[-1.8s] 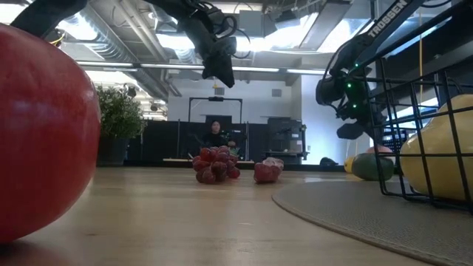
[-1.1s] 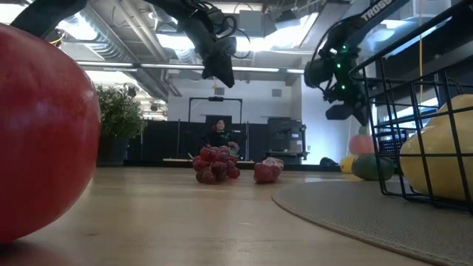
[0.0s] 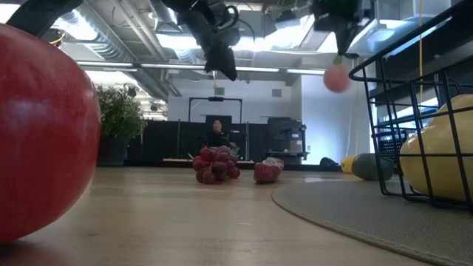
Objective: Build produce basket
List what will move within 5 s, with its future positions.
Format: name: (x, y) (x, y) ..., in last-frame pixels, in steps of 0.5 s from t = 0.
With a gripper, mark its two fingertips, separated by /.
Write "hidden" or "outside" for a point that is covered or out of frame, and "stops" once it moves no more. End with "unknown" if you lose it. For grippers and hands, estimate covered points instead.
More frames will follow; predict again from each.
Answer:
pink peach: (337, 78) (345, 43) (378, 11) (423, 7) hidden hidden hidden hidden hidden hidden hidden
robot's left gripper: (237, 78)/(239, 76) (255, 67)/(256, 65) (273, 49)/(273, 45) (284, 25)/(284, 19) outside outside outside outside outside outside outside
robot's right gripper: (343, 57)/(343, 57) (353, 20)/(353, 20) outside outside outside outside outside (471, 79)/(471, 79) (466, 80)/(465, 80) (469, 70)/(463, 81) outside/(437, 15)

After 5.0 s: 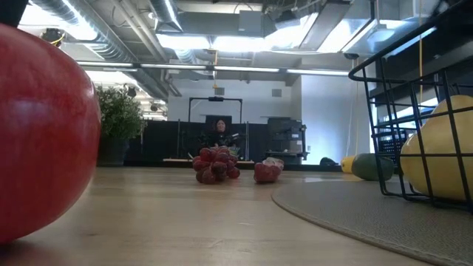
robot's left gripper: outside (198, 17)/(201, 12) outside outside outside outside outside outside outside outside outside
robot's right gripper: outside/(437, 15) outside outside outside outside outside outside outside outside stops

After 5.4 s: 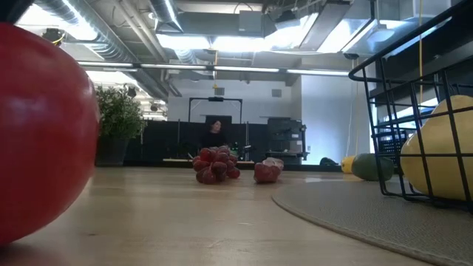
red apple: (38, 133) (39, 132) (41, 132) (80, 101) hidden hidden hidden hidden hidden (469, 37) (465, 60)
robot's left gripper: outside outside (19, 60)/(19, 60) (111, 49)/(111, 49) outside outside outside outside outside outside outside

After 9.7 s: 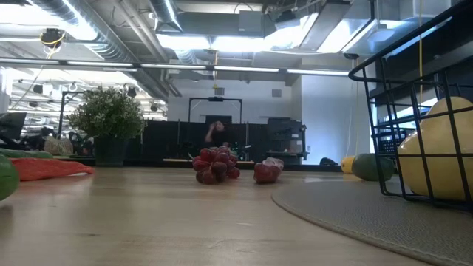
yellow pear: hidden hidden hidden hidden (49, 106) (194, 38) hidden hidden hidden hidden hidden
robot's left gripper: outside outside outside outside (74, 82)/(74, 82) (198, 17)/(198, 17) outside outside outside stops

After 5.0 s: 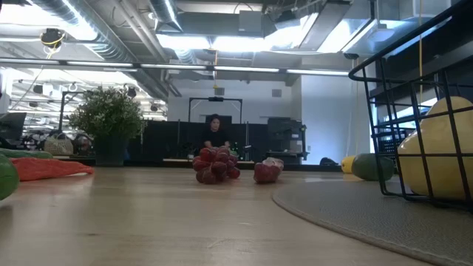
yellow pear: hidden hidden hidden hidden hidden hidden hidden hidden hidden (455, 38) (457, 59)

